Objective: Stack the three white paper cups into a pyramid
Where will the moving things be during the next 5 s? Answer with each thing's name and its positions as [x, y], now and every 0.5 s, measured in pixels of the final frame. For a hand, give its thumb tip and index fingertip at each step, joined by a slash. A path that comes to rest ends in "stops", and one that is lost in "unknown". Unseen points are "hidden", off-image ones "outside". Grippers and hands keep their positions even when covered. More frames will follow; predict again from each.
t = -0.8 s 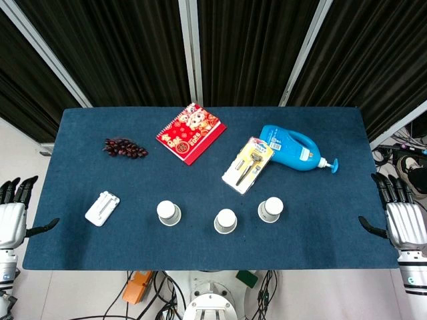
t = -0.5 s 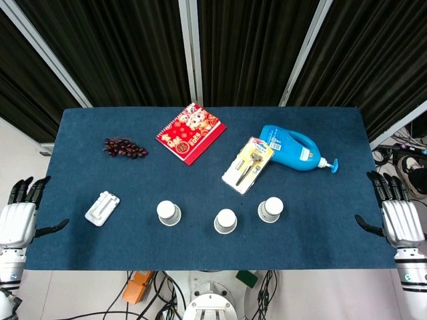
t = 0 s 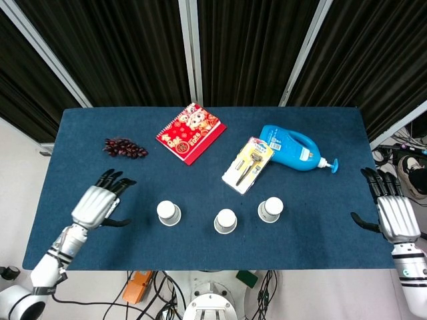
white paper cup: [169, 213] [169, 213] [171, 212] [189, 218] [199, 219] [204, 219] stops
white paper cup: [270, 209] [270, 209] [270, 209] [270, 209] [270, 209] [270, 209] [270, 209] [269, 207] [257, 201] [224, 208] [214, 216]
left robot hand: [131, 221]/[136, 182] [156, 224]/[164, 191] [165, 219]/[169, 196] [185, 224]/[186, 200] [196, 226]/[198, 201] [195, 226]/[200, 197] [170, 223]/[174, 187] [133, 217]/[131, 181] [116, 215]/[110, 180] [109, 216]/[101, 182] [108, 216]/[99, 184]
right robot hand: [352, 213]/[361, 169] [352, 213]/[362, 170] [353, 213]/[363, 171] [355, 214]/[366, 172] [355, 217]/[365, 174] [336, 218]/[338, 176] [298, 218]/[288, 183] [277, 217]/[266, 192] [264, 210]/[253, 191] [232, 216]/[216, 196] [221, 222]/[202, 201]

